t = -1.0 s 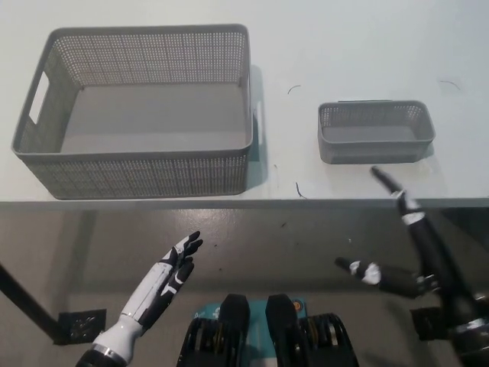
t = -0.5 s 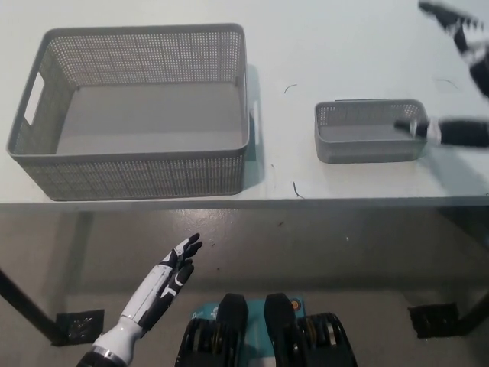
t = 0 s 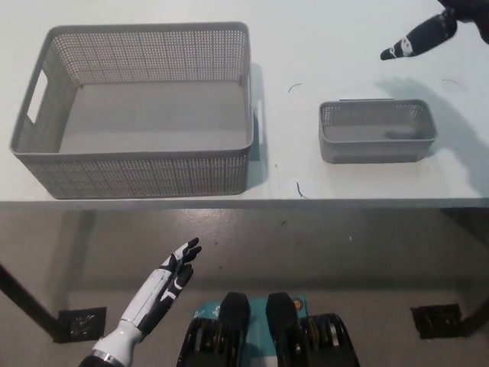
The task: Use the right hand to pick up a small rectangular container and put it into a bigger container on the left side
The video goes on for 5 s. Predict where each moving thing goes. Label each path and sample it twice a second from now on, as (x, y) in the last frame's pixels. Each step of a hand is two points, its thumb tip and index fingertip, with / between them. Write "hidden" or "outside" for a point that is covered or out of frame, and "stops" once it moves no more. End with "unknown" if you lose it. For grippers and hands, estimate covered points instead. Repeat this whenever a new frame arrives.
small gray rectangular basket: (376, 131) (376, 131) (376, 131) (376, 131) (376, 131) (372, 132) (364, 90) (358, 17) hidden (86, 42) (147, 113)
left robot hand: (191, 266)/(198, 239) (193, 268)/(199, 241) (193, 271)/(200, 244) (193, 278)/(201, 247) (193, 279)/(202, 247) (194, 279)/(203, 246) stops
right robot hand: (381, 57)/(382, 0) (419, 51)/(397, 0) (381, 68)/(357, 5) (356, 127)/(336, 73) (368, 158)/(353, 102) (361, 161)/(356, 107) (348, 109)/(352, 65) (340, 32)/(348, 0) outside (60, 42)/(74, 2) (106, 65)/(108, 7)

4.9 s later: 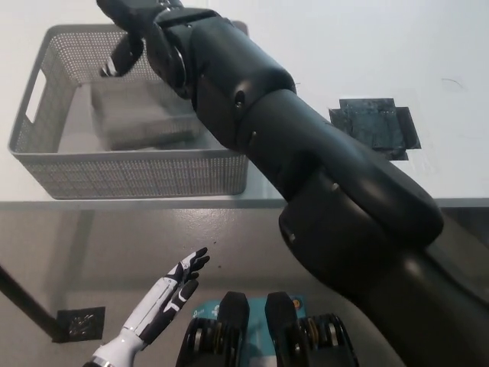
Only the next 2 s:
left robot hand: (196, 281)/(206, 248) (195, 274)/(205, 241) (196, 271)/(206, 239) (196, 274)/(205, 245) (196, 274)/(205, 245)
right robot hand: (101, 74)/(101, 8) (125, 27)/(135, 2) outside (293, 54)/(325, 0) (297, 280)/(318, 187)

